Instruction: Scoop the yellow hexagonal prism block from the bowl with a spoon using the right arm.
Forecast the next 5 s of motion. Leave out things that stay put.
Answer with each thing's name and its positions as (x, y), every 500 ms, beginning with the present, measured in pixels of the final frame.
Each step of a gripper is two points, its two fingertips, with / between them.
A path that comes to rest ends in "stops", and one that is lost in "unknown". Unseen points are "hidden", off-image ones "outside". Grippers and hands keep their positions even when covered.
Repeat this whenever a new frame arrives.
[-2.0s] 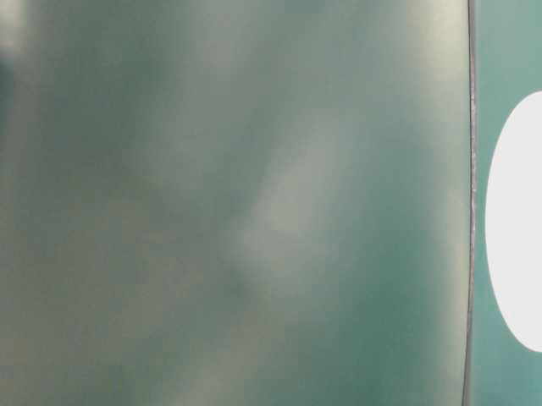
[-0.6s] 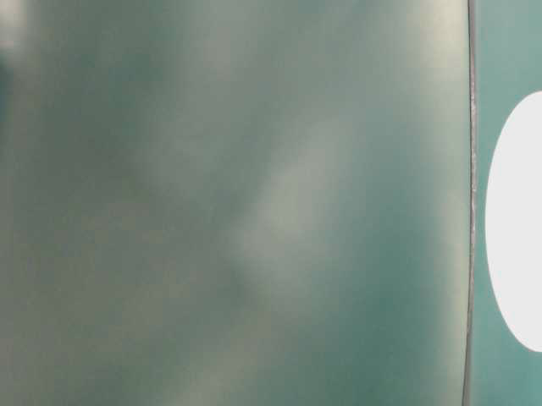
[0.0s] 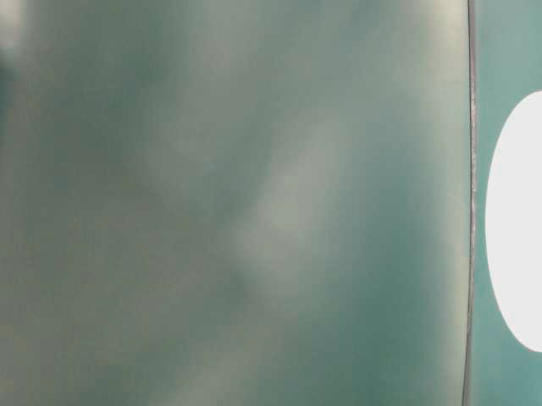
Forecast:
red plastic spoon: hidden hidden hidden hidden hidden hidden hidden (511, 13) (451, 29) (450, 79) (464, 111)
robot's right gripper: outside outside outside outside outside outside outside outside outside/(409, 9) (405, 45)/(402, 66) (431, 97)/(424, 115)

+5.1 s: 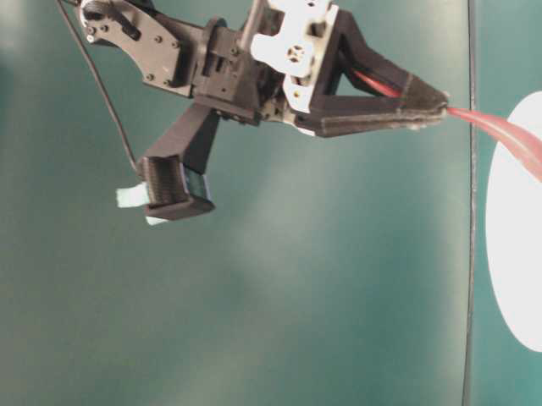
red plastic spoon: (467, 117) (492, 125) (517, 134) (512, 177) (505, 202) (499, 213) (493, 223) (487, 233) (476, 235) (443, 237) (314, 190)
yellow hexagonal prism block: hidden hidden hidden hidden hidden hidden hidden (540, 317) (532, 320) (481, 317) (315, 261)
robot's right gripper: (438, 101)/(429, 118) (478, 99)/(465, 115) (495, 128)/(479, 140) (490, 172)/(473, 178) (481, 200)/(463, 204) (468, 212)/(452, 215) (464, 225)/(448, 226) (461, 230)/(446, 230) (450, 231)/(436, 232) (416, 224)/(404, 225) (307, 170)/(302, 172)

